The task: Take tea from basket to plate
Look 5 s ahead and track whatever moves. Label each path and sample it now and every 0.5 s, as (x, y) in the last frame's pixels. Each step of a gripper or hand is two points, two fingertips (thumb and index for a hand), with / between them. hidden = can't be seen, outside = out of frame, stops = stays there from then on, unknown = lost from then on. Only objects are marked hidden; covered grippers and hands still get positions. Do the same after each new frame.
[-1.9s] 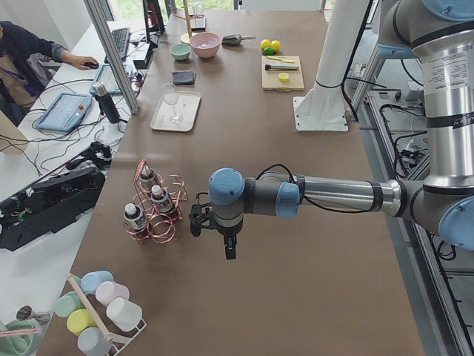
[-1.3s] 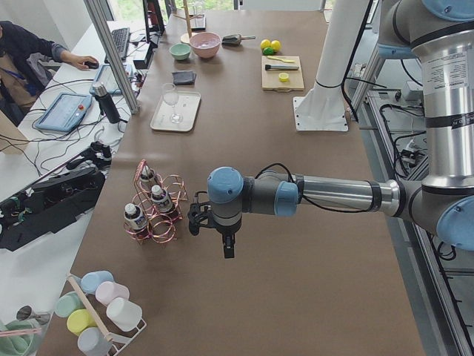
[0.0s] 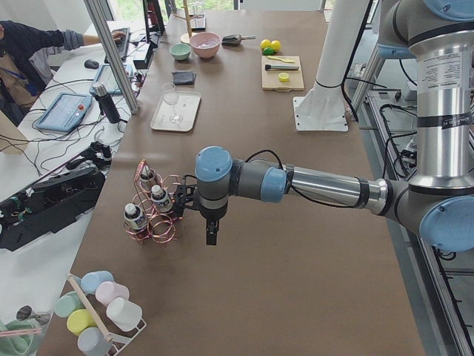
human hand on the right: (116, 39)/(124, 35) (86, 46)/(95, 44) (41, 51)/(44, 55) (4, 54)/(1, 63) stops
human hand on the left: (1, 26)/(3, 31) (1, 27)/(2, 32) outside outside outside (15, 50)/(25, 50) outside outside outside outside outside
robot's left gripper: (212, 242)/(215, 216) (212, 242)/(215, 216) (212, 242)/(215, 217) (212, 241)/(215, 216) (212, 241)/(215, 215) (208, 234)/(211, 209) (183, 216)/(198, 195) (152, 196)/(179, 187) (125, 175)/(154, 172) (119, 163)/(144, 163) (125, 174)/(150, 175)

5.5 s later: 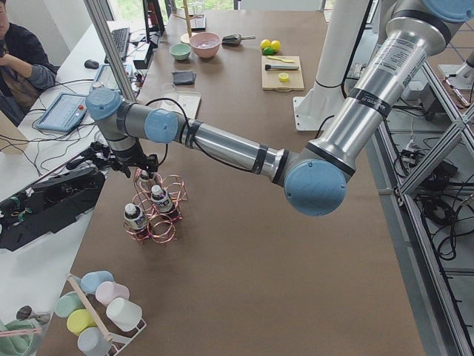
copper wire basket: (156, 205) (163, 192) (170, 178) (182, 160) (198, 138) (215, 116) (225, 105) (233, 100) (237, 98) stops
tea bottle with white cap: (150, 182) (156, 169) (161, 155) (172, 138) (188, 119) (204, 100) (214, 90) (222, 87) (226, 85) stops
tea bottle with white cap: (164, 203) (171, 189) (178, 174) (191, 156) (206, 134) (222, 113) (232, 102) (240, 97) (245, 94) stops
tea bottle with white cap: (137, 221) (144, 207) (151, 193) (165, 174) (183, 151) (201, 128) (214, 116) (223, 112) (228, 109) stops
human hand on the right: (3, 56)/(0, 61) (2, 55)/(0, 59) (2, 53)/(0, 58) (3, 64)/(3, 70) (6, 84)/(8, 92) (9, 104)/(13, 114) (10, 111)/(15, 122) stops
robot's left gripper: (130, 176)/(153, 177) (140, 175)/(147, 176) (148, 151)/(155, 152) (165, 120)/(171, 120) (181, 97)/(187, 97) (201, 79)/(206, 79) (217, 70)/(222, 70) (227, 66)/(231, 66) stops
robot's right gripper: (238, 1)/outside (238, 1)/outside (234, 2)/outside (222, 5)/outside (212, 11)/(208, 7) (205, 19)/(200, 16) (204, 25)/(199, 22) (211, 35)/(204, 31) (221, 39)/(213, 35) (229, 47)/(222, 42) (231, 56)/(224, 49)

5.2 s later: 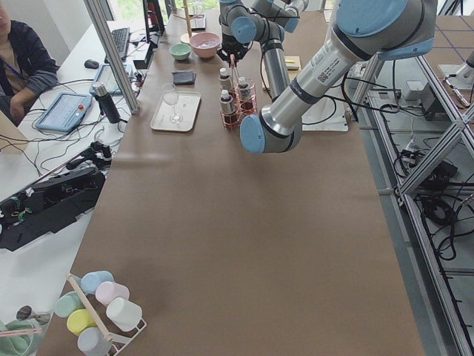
tea bottle with white cap: (227, 85) (227, 85) (227, 85) (227, 85) (227, 85) (226, 85) (226, 84) (225, 79) (224, 75) (222, 69) (214, 56)
robot's right gripper: (232, 57)/(224, 50) (233, 64)/(224, 57) (232, 67)/(222, 60) (229, 70)/(219, 63) (225, 73)/(216, 65) (224, 74)/(217, 69) (222, 74)/(218, 71) (221, 67)/(217, 64) (216, 60)/(213, 57) (216, 52)/(212, 49) (206, 33)/(202, 31)

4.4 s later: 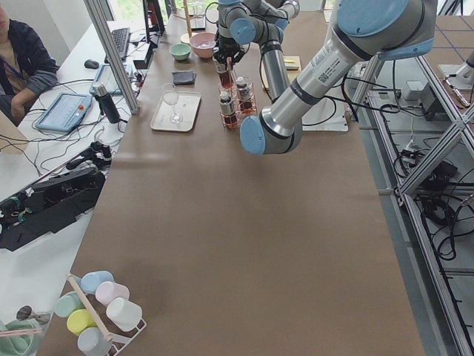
copper wire basket: (238, 99) (237, 99) (237, 99) (229, 102) (219, 106) (205, 119) (186, 143) (176, 168) (168, 193) (165, 203) (161, 212)
tea bottle with white cap: (223, 71) (215, 58) (208, 45) (194, 49) (178, 56) (170, 60) hidden hidden hidden hidden hidden
tea bottle with white cap: (244, 94) (244, 94) (244, 94) (236, 98) (226, 103) (213, 116) (195, 140) (186, 164) (178, 189) (174, 199) (170, 208)
tea bottle with white cap: (227, 109) (227, 109) (227, 109) (219, 114) (209, 120) (194, 134) (173, 159) (160, 184) (149, 209) (145, 218) (141, 228)
robot's left gripper: (226, 70)/(231, 70) (226, 70)/(231, 70) (226, 70)/(231, 70) (223, 67)/(227, 67) (210, 67)/(215, 67) (193, 83)/(198, 83) (174, 107)/(180, 107) (154, 137)/(160, 137) (147, 162)/(154, 162) (140, 179)/(147, 179) (135, 192)/(141, 192)
robot's right gripper: (216, 53)/(212, 51) (208, 36)/(204, 34) (199, 25)/(196, 23) (195, 29)/(192, 26) (175, 35)/(173, 32) (161, 50)/(159, 47) (166, 65)/(165, 62) (170, 72)/(169, 68) (172, 73)/(169, 65) (172, 71)/(169, 61) (179, 57)/(175, 47)

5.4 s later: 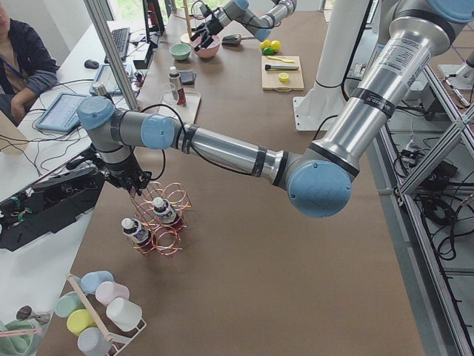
human hand on the right: (13, 111)/(18, 122) (13, 111)/(18, 122) (7, 105)/(12, 115) (1, 99)/(5, 108) outside outside outside outside (2, 56)/(0, 61) stops
robot's left gripper: (134, 194)/(140, 194) (133, 192)/(140, 193) (133, 190)/(140, 191) (133, 189)/(140, 190) (129, 186)/(143, 187) (125, 178)/(153, 178) (152, 193)/(180, 183) (187, 224)/(200, 200) (208, 246)/(211, 220) (220, 266)/(220, 238) (219, 260)/(217, 233)
robot's right gripper: (194, 48)/(191, 39) (220, 44)/(217, 36) (229, 34)/(230, 27) (230, 9)/outside outside outside (234, 2)/outside (234, 4)/outside (235, 5)/(234, 0) stops

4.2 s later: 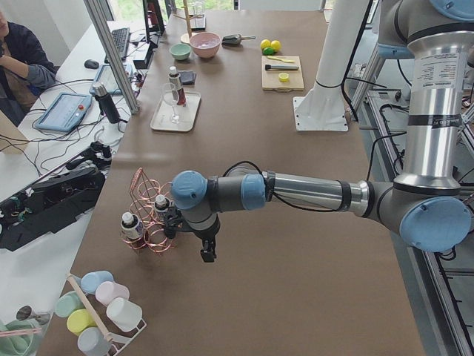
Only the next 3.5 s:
robot's left gripper: (213, 256)/(216, 229) (221, 266)/(220, 238) (217, 255)/(215, 228) (212, 248)/(214, 222) stops

